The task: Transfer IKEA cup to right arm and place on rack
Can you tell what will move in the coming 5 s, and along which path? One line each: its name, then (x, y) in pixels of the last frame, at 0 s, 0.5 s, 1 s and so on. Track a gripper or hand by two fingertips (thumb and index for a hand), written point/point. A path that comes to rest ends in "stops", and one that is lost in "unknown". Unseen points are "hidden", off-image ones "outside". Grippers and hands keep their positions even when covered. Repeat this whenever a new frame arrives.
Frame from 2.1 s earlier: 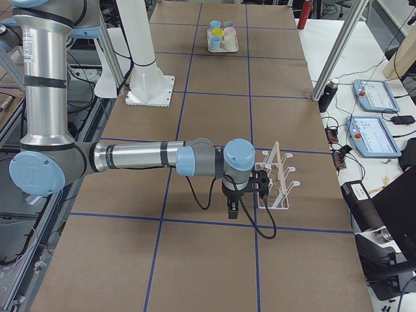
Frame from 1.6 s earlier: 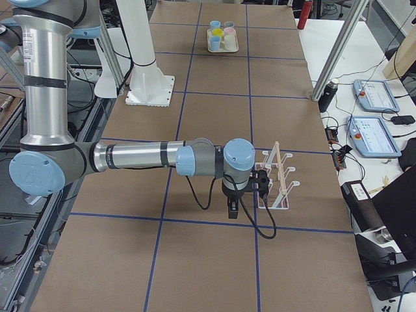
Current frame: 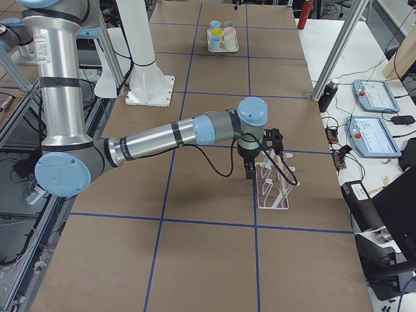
grey cup: (229, 27) (229, 27) (229, 27) (229, 27) (229, 27) (234, 23) (246, 13) (255, 12) (261, 19) (267, 27) (268, 26)
human hand: outside outside (396, 173)/(393, 169) (402, 164)/(399, 159) (408, 155)/(406, 149) (411, 150)/(409, 143) (411, 149)/(408, 143) (411, 149)/(408, 143) outside outside outside
robot's left gripper: (240, 6)/(236, 10) (234, 14)/(231, 18) (234, 18)/(231, 21) (232, 22)/(229, 25) (231, 25)/(230, 26) (232, 22)/(232, 22) (244, 8)/(244, 8) (258, 3)/(258, 3) (264, 13)/(264, 13) (264, 28)/(265, 27) (265, 30)/(265, 29)
robot's right gripper: (245, 156)/(249, 177) (246, 150)/(250, 170) (246, 148)/(249, 168) (246, 147)/(249, 167) (245, 146)/(249, 167) (249, 141)/(253, 160) (258, 121)/(262, 139) (267, 100)/(269, 116) (269, 79)/(268, 95) (263, 59)/(260, 76) (258, 41)/(254, 59)

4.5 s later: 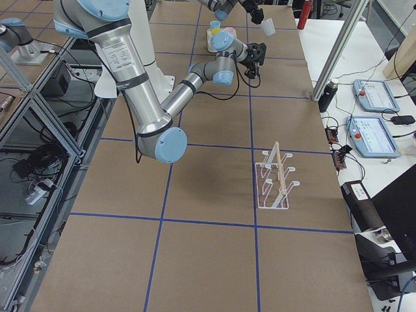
grey cup: (268, 27) (268, 26) (268, 24) (267, 25) (264, 30) (261, 35) (259, 39) (257, 40) stops
robot's left gripper: (264, 28)/(264, 28) (265, 30)/(265, 29) (264, 28)/(264, 28) (261, 34)/(261, 33) (258, 37)/(258, 37) (254, 41)/(254, 41) (251, 43)/(251, 43) (250, 44)/(250, 44) (248, 45)/(248, 45) stops
robot's right gripper: (263, 57)/(259, 75) (258, 40)/(253, 58) (259, 23)/(255, 42) (259, 24)/(255, 42) (259, 27)/(255, 44) (260, 29)/(255, 47) (260, 30)/(255, 48) stops

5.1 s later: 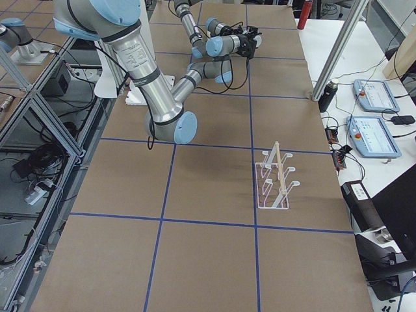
grey cup: (255, 41) (259, 42) (273, 62) (285, 86) (280, 116) (276, 146) (273, 167) (273, 171) (273, 175) stops
human hand: outside (415, 152)/(413, 148) (412, 158)/(410, 153) (410, 163)/(407, 157) (412, 159)/(409, 155) (414, 156)/(412, 152) stops
robot's left gripper: (245, 47)/(247, 43) (241, 51)/(249, 35) (243, 48)/(250, 32) (247, 43)/(252, 28) (244, 37)/(247, 24) (243, 36)/(245, 25) (243, 37)/(245, 27) stops
robot's right gripper: (261, 34)/(257, 46) (264, 34)/(261, 47) (281, 48)/(277, 62) (295, 81)/(292, 96) (295, 124)/(295, 138) (283, 150)/(286, 164) (279, 162)/(282, 176) (281, 165)/(284, 178) (280, 168)/(283, 182) stops

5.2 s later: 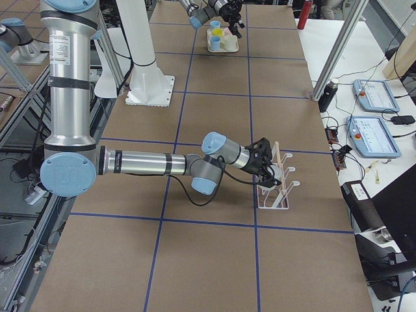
grey cup: (270, 177) (271, 177) (271, 176) (269, 179) (267, 184) (264, 189) stops
robot's left gripper: (241, 38)/(243, 28) (241, 37)/(243, 28) (241, 38)/(243, 28) (241, 38)/(243, 29) (241, 38)/(243, 28) (241, 38)/(243, 28) (240, 36)/(242, 27) (234, 28)/(233, 23) (235, 17)/(232, 17) (236, 13)/(232, 17) (238, 17)/(233, 22)
robot's right gripper: (277, 170)/(280, 183) (277, 168)/(280, 181) (278, 167)/(281, 180) (278, 172)/(281, 185) (278, 174)/(281, 188) (276, 172)/(280, 190) (274, 167)/(278, 185) (265, 149)/(270, 167) (259, 123)/(264, 141) (260, 91)/(261, 110) (258, 82)/(258, 101)

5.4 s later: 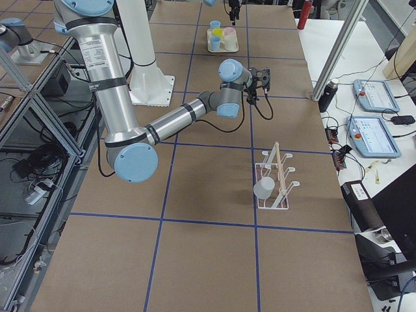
pink cup: (229, 33) (229, 33) (229, 33) (230, 33) (231, 31) (237, 29) (247, 28) (257, 26) (261, 30) (260, 34) (260, 34)
robot's left gripper: (238, 20)/(234, 25) (235, 24)/(232, 29) (233, 27)/(230, 31) (232, 30)/(230, 32) (232, 30)/(232, 30) (239, 20)/(239, 20) (254, 14)/(254, 14) (258, 19)/(258, 19) (257, 34)/(257, 34) stops
robot's right gripper: (258, 80)/(257, 99) (258, 80)/(257, 99) (258, 81)/(257, 99) (258, 82)/(257, 100) (259, 81)/(258, 100) (260, 82)/(259, 101) (261, 81)/(260, 99) (261, 80)/(260, 98) (263, 72)/(261, 91) (265, 52)/(260, 71) (259, 32)/(254, 50)

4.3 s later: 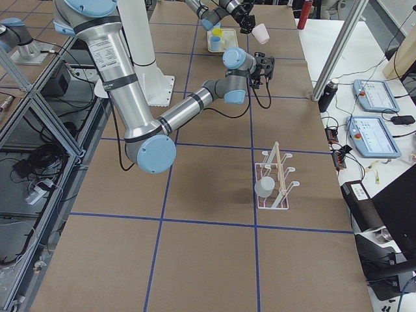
pink cup: (261, 34) (260, 34) (260, 34) (259, 34) (258, 37) (256, 41) (254, 44) (253, 45) stops
robot's left gripper: (256, 36)/(256, 36) (257, 36)/(257, 36) (258, 35)/(259, 35) (254, 39)/(254, 39) (250, 44)/(251, 44) (249, 46)/(249, 45) (246, 48)/(246, 48) (245, 49)/(245, 48) (243, 49)/(244, 49) (242, 50)/(242, 49) (240, 52)/(242, 48)
robot's right gripper: (265, 64)/(261, 82) (262, 41)/(257, 59) (258, 29)/(253, 47) (259, 33)/(254, 51) (258, 34)/(254, 52) (258, 34)/(253, 52) (258, 34)/(253, 52) (257, 35)/(253, 52) (257, 35)/(252, 53) (257, 36)/(253, 53) (257, 40)/(254, 52)

